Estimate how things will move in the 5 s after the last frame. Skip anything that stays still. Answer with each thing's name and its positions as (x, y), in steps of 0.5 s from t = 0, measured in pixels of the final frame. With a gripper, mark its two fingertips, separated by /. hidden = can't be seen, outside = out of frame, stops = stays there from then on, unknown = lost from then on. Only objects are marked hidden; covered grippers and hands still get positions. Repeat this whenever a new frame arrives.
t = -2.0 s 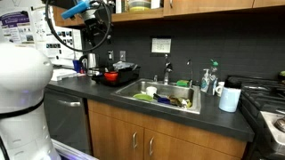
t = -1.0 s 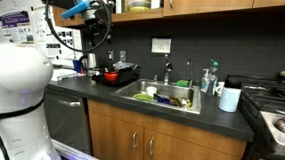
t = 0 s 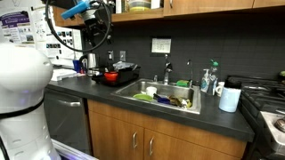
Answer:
gripper: (110, 45)/(97, 49) (110, 44)/(97, 48) (110, 36)/(98, 39) (111, 24)/(99, 27) (112, 10)/(101, 11) (107, 4)/(95, 5) outside outside outside stops

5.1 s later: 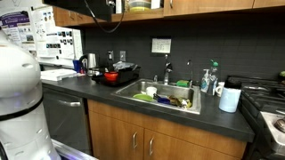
gripper: outside outside outside outside outside outside outside (119, 0)/(109, 2) (119, 2)/(109, 3) stops

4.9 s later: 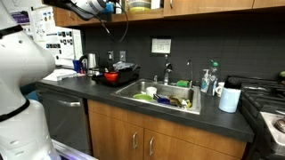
gripper: (119, 2)/(109, 3) (119, 2)/(109, 3) (120, 1)/(109, 2) outside/(112, 0) outside outside outside outside outside stops

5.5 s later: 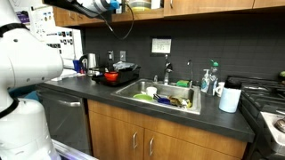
gripper: outside outside/(120, 1) (127, 0)/(118, 2) (129, 1)/(120, 3) (129, 1)/(120, 3) (129, 1)/(120, 3) (130, 1)/(121, 3) (131, 1)/(122, 3) (131, 1)/(122, 3) (131, 0)/(122, 2) outside

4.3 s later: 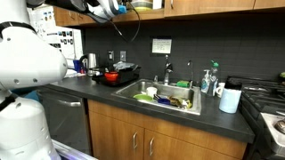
gripper: (131, 1)/(122, 3) outside/(122, 0) outside outside outside outside outside outside outside outside outside

